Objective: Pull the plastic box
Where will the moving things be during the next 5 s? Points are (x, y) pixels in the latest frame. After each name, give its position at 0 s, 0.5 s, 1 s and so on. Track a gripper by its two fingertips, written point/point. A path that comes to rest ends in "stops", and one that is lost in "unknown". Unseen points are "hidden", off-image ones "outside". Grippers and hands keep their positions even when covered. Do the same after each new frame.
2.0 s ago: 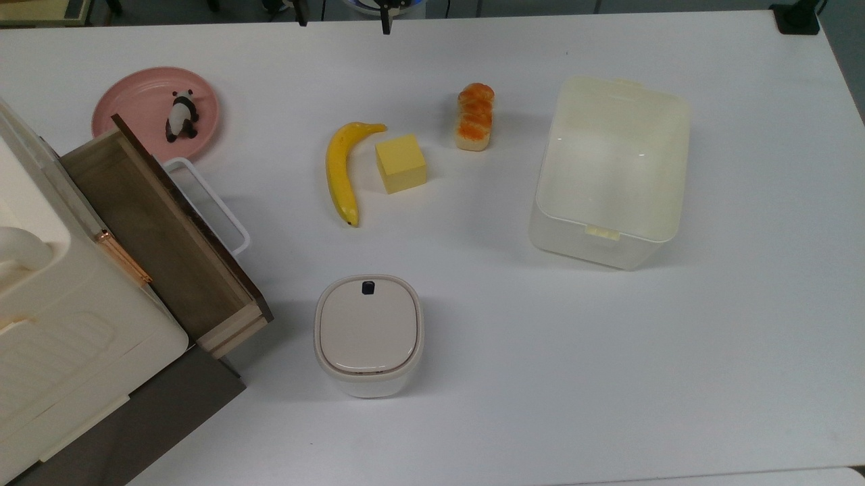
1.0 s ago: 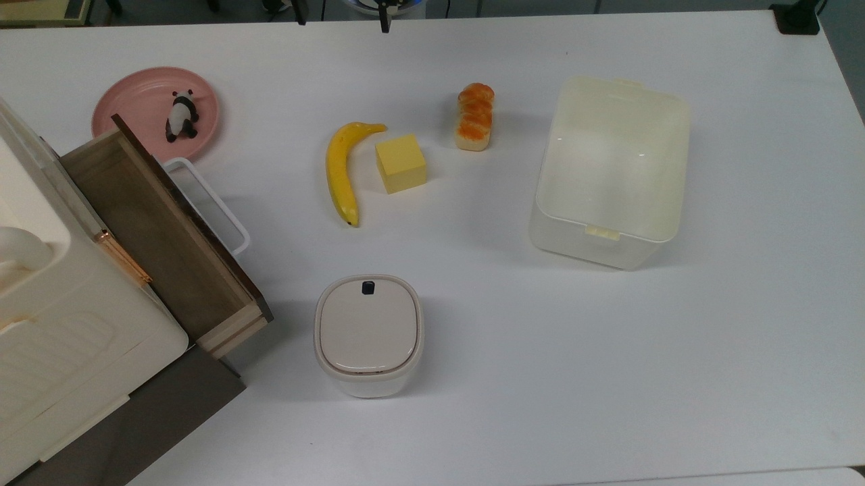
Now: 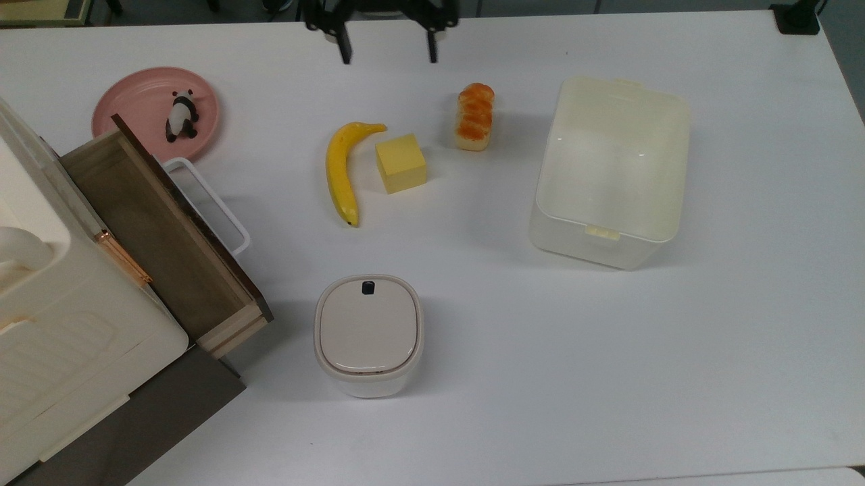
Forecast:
translucent plastic box: (611, 173) (611, 173) (611, 173) (611, 173) (611, 173) (611, 173) (611, 173) (606, 170) (586, 162) (563, 162) (534, 167)
gripper: (355, 58)/(433, 57) (456, 111)/(526, 86) (528, 125)/(570, 79) (583, 145)/(599, 97) (594, 168)/(603, 120) (589, 180)/(598, 131) (579, 185)/(588, 137) (558, 181)/(565, 133) (531, 168)/(538, 120) (503, 168)/(512, 120) (474, 174)/(486, 126)

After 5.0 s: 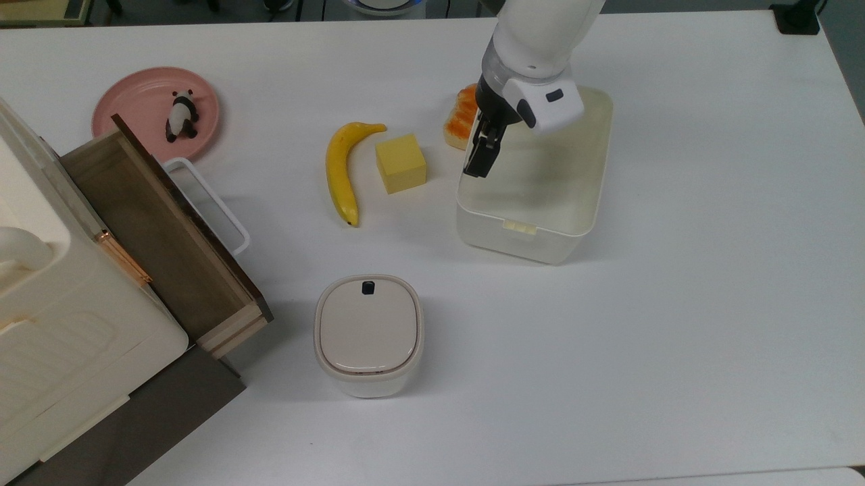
gripper: (474, 174)/(486, 126) (472, 172)/(487, 126) (481, 162)/(505, 120) (461, 144)/(503, 112) (432, 118)/(493, 104) (418, 105)/(486, 105) (368, 83)/(441, 88) (347, 62)/(421, 71) (327, 52)/(402, 63) (326, 51)/(401, 61) (327, 44)/(402, 54)

